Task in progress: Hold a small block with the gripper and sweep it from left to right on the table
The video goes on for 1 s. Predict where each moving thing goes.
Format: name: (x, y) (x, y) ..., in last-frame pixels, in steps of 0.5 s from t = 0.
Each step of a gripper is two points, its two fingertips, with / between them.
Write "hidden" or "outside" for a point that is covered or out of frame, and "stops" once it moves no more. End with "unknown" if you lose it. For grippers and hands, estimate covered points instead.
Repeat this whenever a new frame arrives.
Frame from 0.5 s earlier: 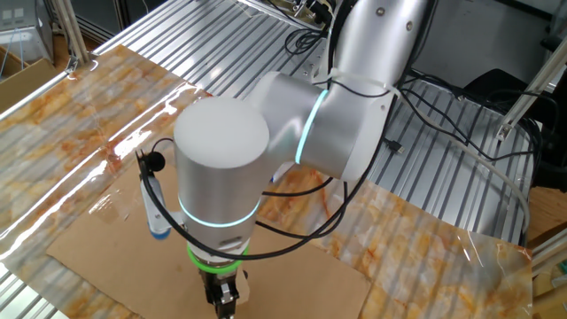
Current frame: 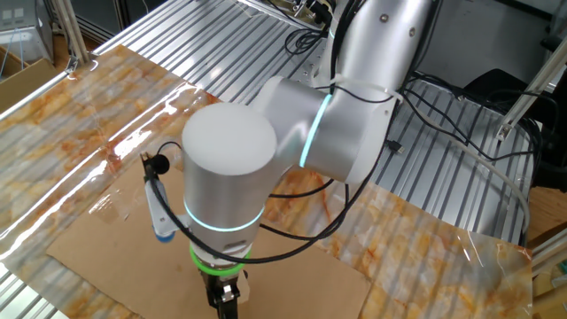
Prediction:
gripper: (223, 315)/(211, 276) (227, 311)/(211, 262) (225, 284)/(204, 234)

